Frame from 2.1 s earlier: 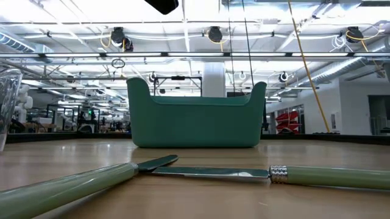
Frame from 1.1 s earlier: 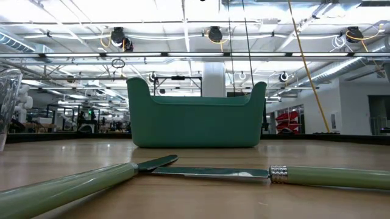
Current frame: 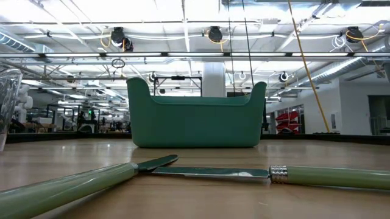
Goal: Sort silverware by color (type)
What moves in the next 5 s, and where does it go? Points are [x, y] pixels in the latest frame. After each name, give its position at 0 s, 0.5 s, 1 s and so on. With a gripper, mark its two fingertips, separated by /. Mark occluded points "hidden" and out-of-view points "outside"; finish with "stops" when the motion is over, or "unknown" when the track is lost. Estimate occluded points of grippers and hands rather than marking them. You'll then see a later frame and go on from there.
green-handled table knife: [80, 186] [80, 186] [80, 186] [80, 186] [80, 186] [80, 186] [80, 186] [115, 165] [172, 130] [229, 95] [242, 88]
robot's left gripper: outside [237, 25]/[246, 25] [257, 66]/[266, 71] [217, 105]/[214, 120] [163, 106]/[132, 128] [132, 115]/[54, 137] [138, 172]/[87, 183] [168, 183]/[150, 187] [186, 166]/[176, 169] [210, 113]/[201, 116] [229, 93]/[223, 95]
robot's right gripper: outside outside outside outside outside outside outside [291, 4]/[281, 9] [283, 14]/[275, 18] outside [318, 23]/[307, 30]

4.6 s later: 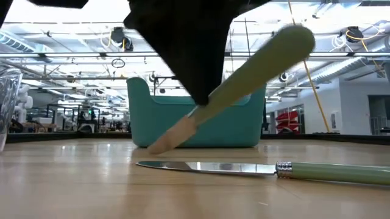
green-handled table knife: [240, 88] [242, 88] [245, 88] [249, 69] [253, 47] [245, 21] [271, 20] hidden hidden hidden hidden
robot's left gripper: [216, 101]/[208, 103] [229, 95]/[224, 97] [227, 96]/[223, 98] [207, 100]/[203, 102] [187, 82]/[183, 83] [191, 22]/[186, 21] outside outside outside outside outside
robot's right gripper: outside [290, 45]/[285, 47] [262, 66]/[262, 65] [291, 58]/[290, 57] [321, 51]/[319, 50] outside outside outside outside outside outside

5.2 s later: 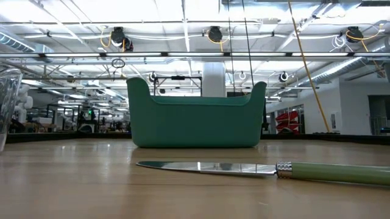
robot's left gripper: outside outside outside outside outside outside [331, 54]/outside [311, 142]/[335, 169] [314, 185]/[327, 207] [324, 172]/[327, 175] [318, 165]/[320, 168]

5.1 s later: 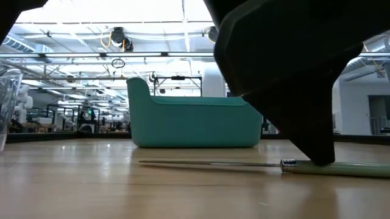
green-handled table knife: [283, 166] [274, 165] [274, 165] [273, 164] [270, 163] [263, 163] [260, 164] [254, 165] [253, 165] [251, 167] [246, 168]
robot's left gripper: [316, 164]/[319, 168] [308, 147]/[311, 149] [197, 141]/[197, 144] [192, 128]/[191, 131] [192, 128]/[191, 131] [188, 95]/[188, 97] [164, 81]/[161, 83] [85, 42]/[80, 42] [175, 46]/[152, 38] [184, 135]/[167, 161] [185, 178]/[174, 198]
robot's right gripper: outside outside outside/[383, 70] [379, 162]/[351, 152] [370, 194]/[360, 189] outside outside outside outside outside outside

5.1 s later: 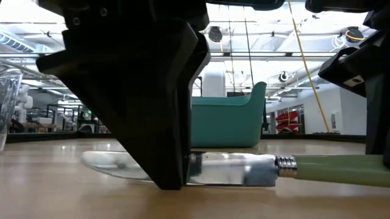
robot's left gripper: [183, 187]/[176, 203] [184, 191]/[184, 191] [187, 190]/[187, 191] [198, 124]/[197, 137] outside outside outside outside outside outside outside

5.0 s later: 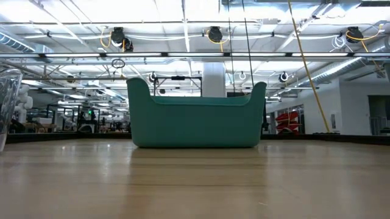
robot's left gripper: outside outside [270, 60]/[272, 63] [239, 72]/[240, 72] [190, 31]/[190, 30] [171, 37]/[171, 36] [174, 51]/[174, 50] [171, 60]/[171, 59] [156, 52]/[156, 51] [137, 66]/[136, 65] [124, 74]/[123, 73]
robot's right gripper: outside outside [349, 27]/[349, 27] [339, 40]/[339, 40] [312, 39]/[312, 39] [290, 28]/[290, 28] [282, 26]/[282, 26] [276, 45]/[276, 45] [282, 71]/[282, 71] [281, 61]/[281, 61] [284, 64]/[284, 64]

